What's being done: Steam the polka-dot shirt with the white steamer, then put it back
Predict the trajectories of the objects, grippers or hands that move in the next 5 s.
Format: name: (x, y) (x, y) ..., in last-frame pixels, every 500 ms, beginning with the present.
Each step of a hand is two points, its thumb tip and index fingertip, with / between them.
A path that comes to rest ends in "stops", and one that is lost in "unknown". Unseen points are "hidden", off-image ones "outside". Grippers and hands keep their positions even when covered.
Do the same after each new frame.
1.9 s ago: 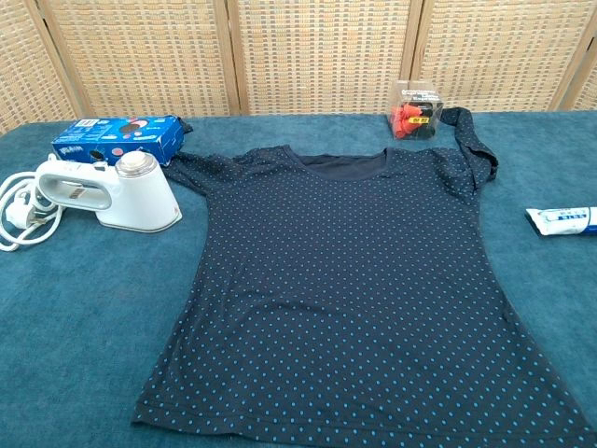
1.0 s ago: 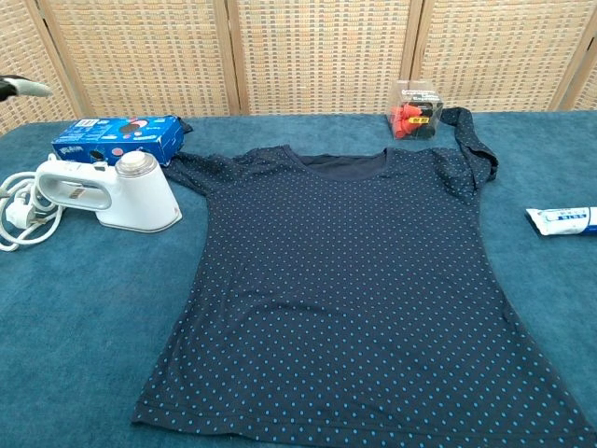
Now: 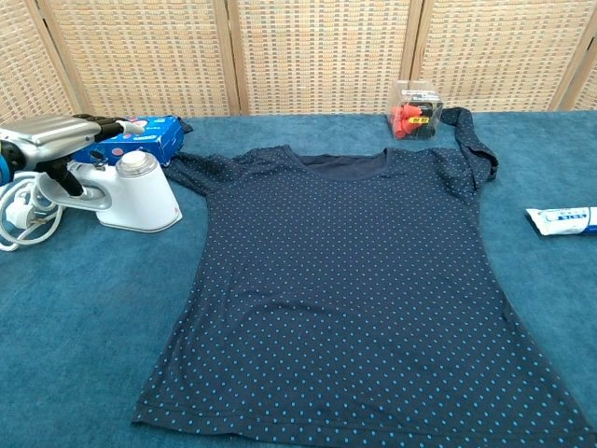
white handheld steamer: (118, 191) (120, 190) (123, 188) (123, 188) (116, 185) (108, 165) (156, 126) (243, 144) (272, 169) (281, 182) (289, 192)
five-fingered robot hand: (101, 194)/(144, 130) (105, 193)/(151, 136) (109, 190)/(153, 134) (109, 189)/(132, 157) (102, 188)/(118, 163) (97, 169)/(109, 143) (145, 127)/(155, 101) (231, 145)/(242, 119) (264, 169)/(273, 143) (271, 184)/(279, 160) (277, 194)/(286, 172)

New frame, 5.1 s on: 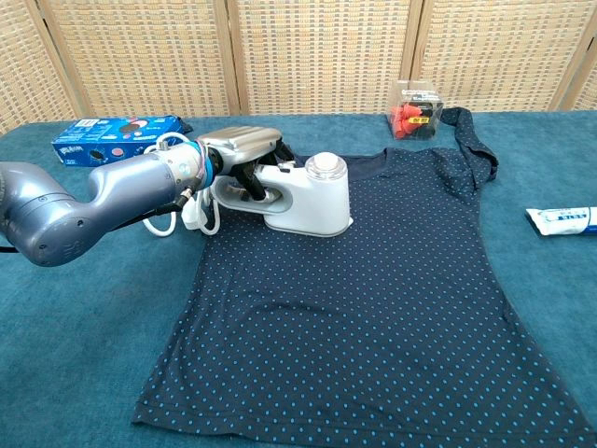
white handheld steamer: (290, 194) (312, 216) (332, 244) (350, 270) (371, 302) (379, 319) (337, 287) (310, 266) (315, 277) (331, 307) (328, 318)
five-fingered robot hand: (278, 196)/(287, 174) (296, 214)/(308, 193) (314, 237)/(328, 214) (328, 261)/(347, 235) (342, 288)/(368, 261) (347, 304)/(375, 277) (310, 274)/(337, 250) (286, 257)/(312, 233) (290, 269)/(317, 242) (302, 293)/(333, 266) (296, 302)/(330, 276)

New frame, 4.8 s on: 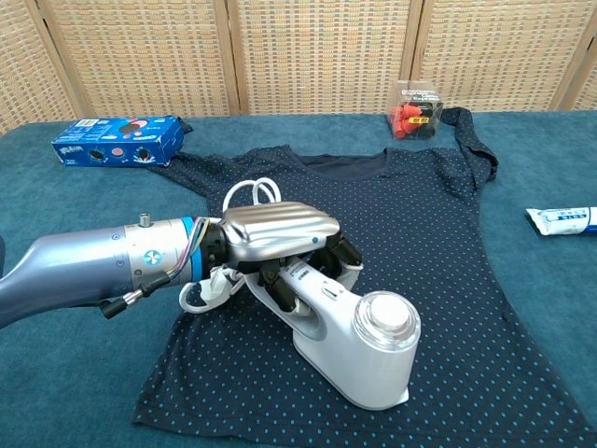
white handheld steamer: (343, 330) (304, 301) (268, 282) (291, 326) (316, 368) (279, 334) (243, 300) (198, 211) (130, 154) (105, 168) (112, 179)
five-fingered robot hand: (311, 312)/(345, 285) (275, 287)/(307, 262) (241, 272)/(272, 246) (259, 310)/(294, 284) (274, 347)/(315, 322) (245, 318)/(283, 292) (214, 287)/(249, 260) (172, 204)/(199, 175) (110, 153)/(124, 126) (93, 173)/(94, 144) (92, 171)/(93, 114)

